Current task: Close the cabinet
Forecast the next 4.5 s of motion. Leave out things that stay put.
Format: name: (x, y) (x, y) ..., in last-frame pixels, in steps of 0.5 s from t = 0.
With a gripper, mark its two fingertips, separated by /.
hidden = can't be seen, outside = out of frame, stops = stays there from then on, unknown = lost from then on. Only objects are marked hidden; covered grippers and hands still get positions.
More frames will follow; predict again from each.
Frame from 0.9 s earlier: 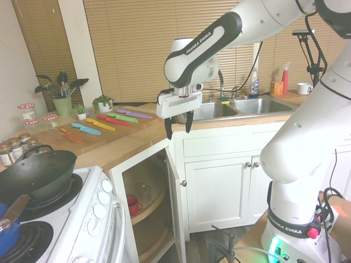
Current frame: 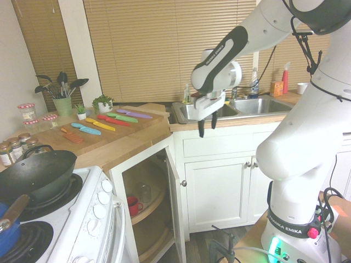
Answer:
white cabinet door with silver knob: (177, 208) (177, 208) (177, 208) (177, 208) (177, 208) (177, 208) (177, 208) (175, 209) (168, 210) (157, 210)
robot gripper: (201, 137)/(213, 129) (203, 152)/(214, 145) (196, 163)/(208, 157) (191, 173)/(203, 166) (189, 176)/(199, 170) (189, 174)/(196, 170) (190, 171)/(193, 170) (182, 173)/(184, 172) (167, 175)/(169, 174) (152, 175)/(154, 174)

